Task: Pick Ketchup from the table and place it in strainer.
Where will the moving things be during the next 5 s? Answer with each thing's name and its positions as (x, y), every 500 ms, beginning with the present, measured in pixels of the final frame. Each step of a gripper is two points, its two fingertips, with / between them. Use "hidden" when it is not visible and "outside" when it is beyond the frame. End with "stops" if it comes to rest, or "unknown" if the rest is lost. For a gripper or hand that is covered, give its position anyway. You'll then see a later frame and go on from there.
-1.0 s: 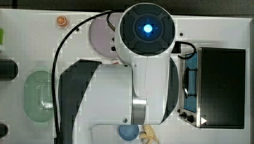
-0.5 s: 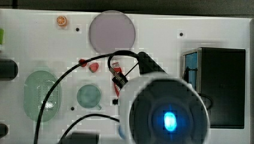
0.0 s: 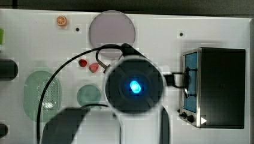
red ketchup bottle: hidden hidden hidden (118, 81) (118, 81) (122, 80) (120, 77) (110, 73) (68, 83) (41, 90) (44, 92)
gripper: (138, 93)/(116, 76) (134, 91)/(112, 86) (133, 82)/(113, 83) (132, 84)/(114, 85) (130, 88)/(114, 90) (129, 90)/(116, 91) (128, 86)/(115, 88) (118, 86)/(102, 88) (66, 92)/(48, 93) (37, 107)/(21, 108) (42, 104)/(22, 103)

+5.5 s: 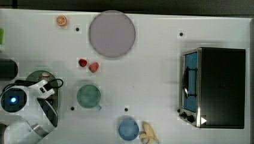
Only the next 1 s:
gripper: (49, 102)/(29, 99) (54, 87)/(32, 82) (111, 83)/(91, 68)

